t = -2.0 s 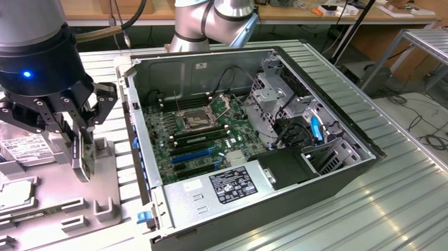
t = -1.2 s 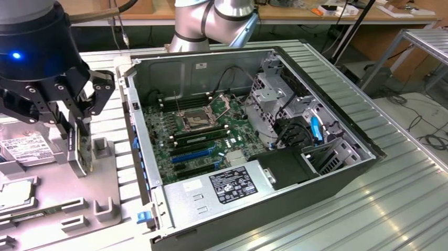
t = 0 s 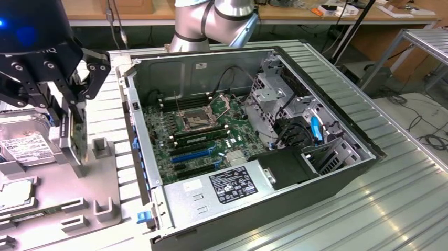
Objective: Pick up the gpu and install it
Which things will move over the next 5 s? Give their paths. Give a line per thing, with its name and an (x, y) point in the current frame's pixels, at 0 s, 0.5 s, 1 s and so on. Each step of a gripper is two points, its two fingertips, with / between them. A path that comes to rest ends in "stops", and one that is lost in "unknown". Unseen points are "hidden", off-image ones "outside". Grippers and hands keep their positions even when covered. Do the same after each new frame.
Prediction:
graphics card: (73, 132) (72, 130) (72, 129) (71, 127) (73, 126) (76, 125) (80, 124) (83, 123) (85, 123) (89, 122) (94, 120)
gripper: (78, 119)/(64, 121) (77, 115)/(62, 117) (77, 115)/(62, 117) (75, 112)/(60, 113) (76, 111)/(61, 113) (81, 111)/(66, 112) (85, 110)/(70, 112) (87, 110)/(72, 112) (89, 109)/(74, 111) (90, 109)/(76, 111) (98, 108)/(84, 110)

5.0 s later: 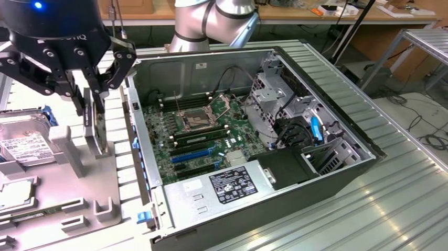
graphics card: (94, 120) (99, 118) (103, 116) (107, 115) (112, 112) (116, 111) (121, 109) (125, 108) (128, 107) (131, 106) (134, 106)
gripper: (98, 108)/(84, 110) (104, 107)/(90, 109) (109, 106)/(95, 108) (113, 106)/(99, 108) (117, 105)/(104, 107) (123, 104)/(109, 106) (128, 104)/(115, 105) (131, 103)/(119, 105) (134, 103)/(121, 104) (138, 102)/(125, 104) (141, 102)/(128, 103)

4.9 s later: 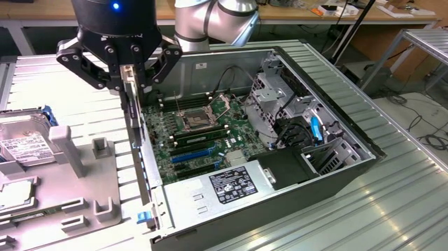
graphics card: (133, 106) (137, 105) (141, 105) (144, 104) (148, 104) (152, 103) (154, 103) (158, 102) (162, 102) (165, 101) (168, 101)
gripper: (140, 102)/(128, 103) (144, 101)/(132, 103) (147, 101)/(135, 102) (151, 100)/(138, 102) (154, 100)/(142, 101) (157, 99)/(145, 101) (160, 99)/(148, 100) (163, 98)/(151, 100) (166, 98)/(155, 99) (169, 97)/(157, 99) (172, 97)/(160, 98)

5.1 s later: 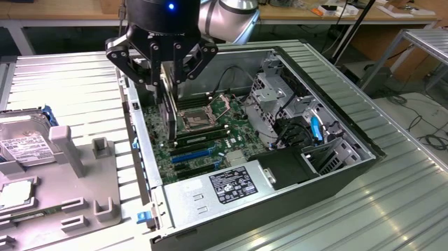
graphics card: (168, 100) (171, 100) (174, 99) (176, 99) (178, 98) (182, 98) (186, 97) (190, 97) (199, 96) (207, 95) (214, 93)
gripper: (172, 97)/(161, 98) (175, 97)/(164, 98) (177, 96)/(166, 98) (180, 96)/(168, 97) (182, 96)/(171, 97) (184, 95)/(173, 97) (188, 95)/(178, 96) (193, 94)/(183, 95) (201, 93)/(191, 94) (209, 92)/(200, 93) (216, 91)/(206, 92)

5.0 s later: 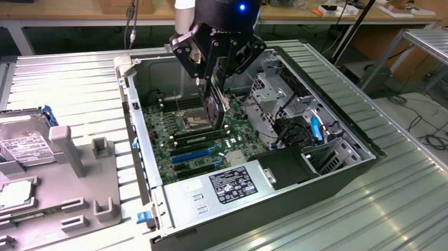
graphics card: (214, 93) (219, 92) (225, 91) stops
gripper: (216, 91)/(206, 92) (222, 90)/(213, 91) (229, 89)/(219, 90) stops

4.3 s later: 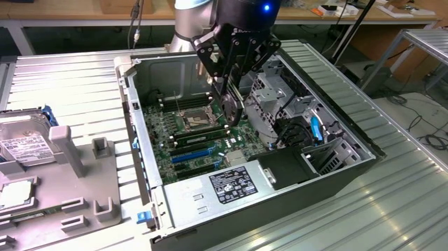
graphics card: (226, 91) (225, 90) (225, 90) (224, 89) (223, 89) (223, 89) (222, 88) (221, 88) (220, 87) stops

